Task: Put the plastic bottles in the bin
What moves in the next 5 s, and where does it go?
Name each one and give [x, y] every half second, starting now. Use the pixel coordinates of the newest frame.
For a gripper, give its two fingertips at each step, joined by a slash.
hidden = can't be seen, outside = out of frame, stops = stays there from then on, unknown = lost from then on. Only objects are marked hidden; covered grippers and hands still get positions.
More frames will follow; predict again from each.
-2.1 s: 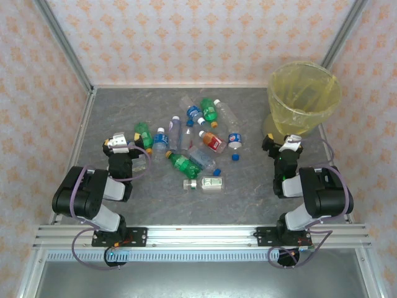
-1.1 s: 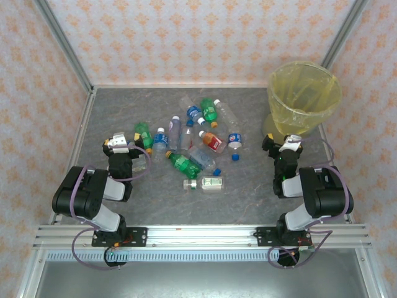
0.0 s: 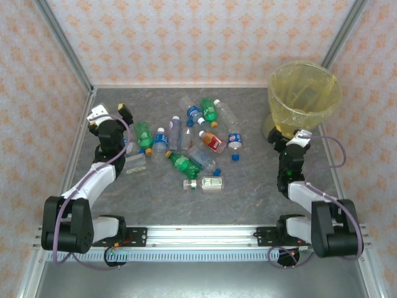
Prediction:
clear square bottle with white label: [204, 183] [204, 183] [204, 183] [204, 183] [204, 183] [204, 183] hidden hidden [240, 100] [289, 70] [303, 67]
robot's left gripper: [98, 118]/[119, 107] [112, 126]/[131, 114] [139, 132]/[158, 124] [133, 131]/[155, 125] [129, 130]/[151, 125] [125, 132]/[148, 127] [123, 129]/[147, 125] [124, 126]/[148, 122] [128, 123]/[151, 119] [132, 124]/[154, 121] [126, 126]/[148, 122]
robot's right gripper: [279, 127]/[299, 136] [287, 131]/[301, 145] [247, 136]/[266, 142] [201, 168]/[221, 156] [200, 186]/[214, 168] [201, 192]/[210, 177] [201, 191]/[208, 180] [198, 170]/[208, 162] [238, 103]/[253, 102] [292, 66]/[305, 74] [293, 74]/[307, 84]

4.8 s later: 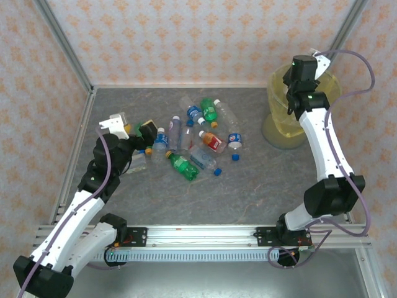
clear square bottle with green neck band: [130, 165] [130, 165] [130, 165] [130, 165] [130, 165] [130, 165] [129, 165] [128, 166] [128, 161] [133, 141] [157, 123]
robot's left gripper: [129, 125]/[151, 121] [122, 127]/[145, 122] [114, 126]/[138, 118] [105, 140]/[125, 126] [121, 169]/[128, 148] [120, 175]/[122, 154] [110, 179]/[111, 161] [113, 174]/[114, 161] [111, 165]/[112, 158] [114, 138]/[115, 131] [143, 104]/[148, 99]
robot's right gripper: [296, 71]/[308, 79] [290, 75]/[307, 87] [284, 68]/[306, 82] [240, 72]/[264, 77] [208, 81]/[233, 82] [209, 89]/[233, 87] [216, 92]/[242, 90] [218, 94]/[244, 91] [221, 95]/[247, 93] [210, 94]/[234, 91] [192, 110]/[209, 104]

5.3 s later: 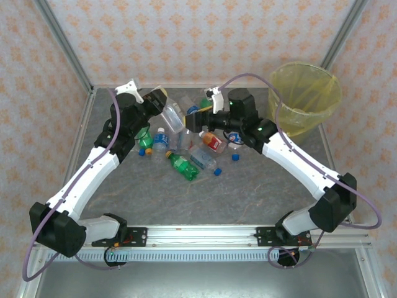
clear square bottle with green neck band: [170, 112] [178, 107] [182, 106] [208, 99] [265, 80] [301, 76] [297, 98] hidden hidden hidden hidden
robot's left gripper: [156, 94]/[162, 91] [169, 90]/[174, 89] [168, 91]/[175, 89] [156, 91]/[172, 85] [149, 96]/[168, 91] [143, 109]/[165, 105] [143, 121]/[164, 118] [144, 117]/[165, 112] [149, 116]/[170, 110] [122, 128]/[140, 115] [112, 142]/[125, 128]
robot's right gripper: [184, 119]/[198, 113] [175, 126]/[186, 122] [172, 125]/[179, 122] [194, 115]/[203, 114] [249, 83]/[259, 88] [296, 75]/[302, 87] [299, 66]/[307, 88] [295, 64]/[305, 84] [267, 74]/[284, 87] [239, 86]/[258, 91] [236, 87]/[255, 91]

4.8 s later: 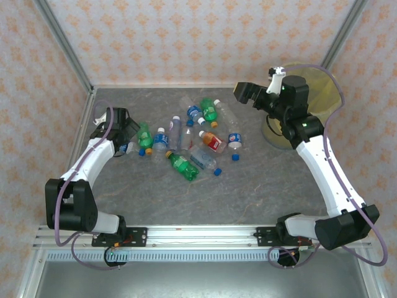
blue-label bottle with blue cap: [127, 147] [127, 147] [127, 147] [127, 150] [127, 150] [127, 150] [145, 135] [163, 121] [181, 107] [203, 109] [208, 108]
robot's left gripper: [116, 142]/[131, 127] [112, 147]/[124, 132] [116, 150]/[126, 136] [121, 158]/[130, 143] [127, 159]/[137, 145] [128, 158]/[136, 148] [125, 148]/[133, 140] [139, 127]/[147, 122] [178, 115]/[188, 116] [199, 118]/[209, 121] [205, 115]/[214, 119]
robot's right gripper: [237, 86]/[257, 91] [235, 88]/[254, 91] [231, 91]/[250, 93] [223, 94]/[242, 96] [224, 96]/[243, 98] [226, 97]/[245, 99] [229, 95]/[248, 98] [229, 90]/[246, 95] [217, 84]/[230, 88] [205, 91]/[216, 93] [202, 94]/[214, 96]

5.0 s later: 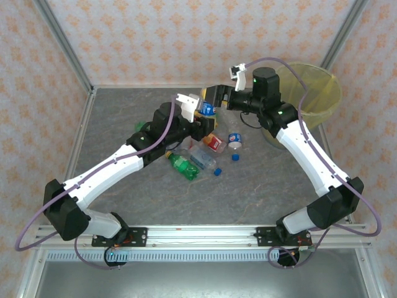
blue-label bottle with blue cap: [208, 108] [212, 110] [220, 102] [283, 83] [309, 82] hidden hidden hidden hidden hidden hidden
robot's left gripper: [205, 115]/[214, 119] [207, 117]/[216, 122] [196, 114]/[216, 123] [193, 113]/[213, 119] [194, 115]/[213, 119] [191, 111]/[212, 114] [186, 115]/[207, 114] [166, 123]/[187, 118] [140, 133]/[156, 126] [137, 146]/[149, 140] [139, 150]/[151, 144]
robot's right gripper: [202, 94]/[214, 96] [200, 98]/[209, 99] [214, 89]/[222, 92] [284, 65]/[292, 73] [317, 64]/[327, 74] [309, 63]/[328, 80] [305, 63]/[325, 79] [275, 69]/[295, 79] [260, 73]/[281, 80] [260, 76]/[282, 82] [261, 77]/[283, 83]

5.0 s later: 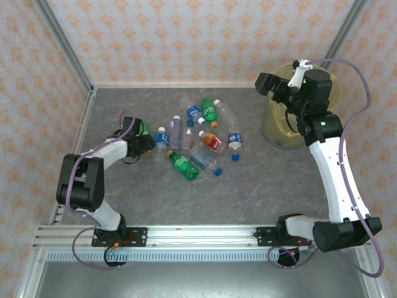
green bottle with yellow cap: [145, 136] [148, 134] [145, 132] [164, 110] [181, 102] [199, 101] [212, 101] [212, 101] [222, 99] [271, 88] [301, 81]
robot's left gripper: [139, 150]/[151, 144] [142, 151]/[152, 146] [144, 148]/[149, 145] [157, 126]/[162, 124] [188, 116]/[194, 117] [207, 119]/[212, 121] [206, 122]/[211, 125] [204, 124]/[210, 127] [186, 122]/[208, 132] [169, 122]/[193, 127] [166, 123]/[190, 126]
robot's right gripper: [261, 77]/[283, 83] [260, 78]/[283, 83] [260, 80]/[282, 85] [255, 81]/[276, 85] [243, 85]/[257, 88] [217, 95]/[227, 96] [210, 95]/[221, 97] [206, 95]/[212, 97] [212, 89]/[219, 93] [272, 70]/[279, 78] [316, 69]/[323, 79]

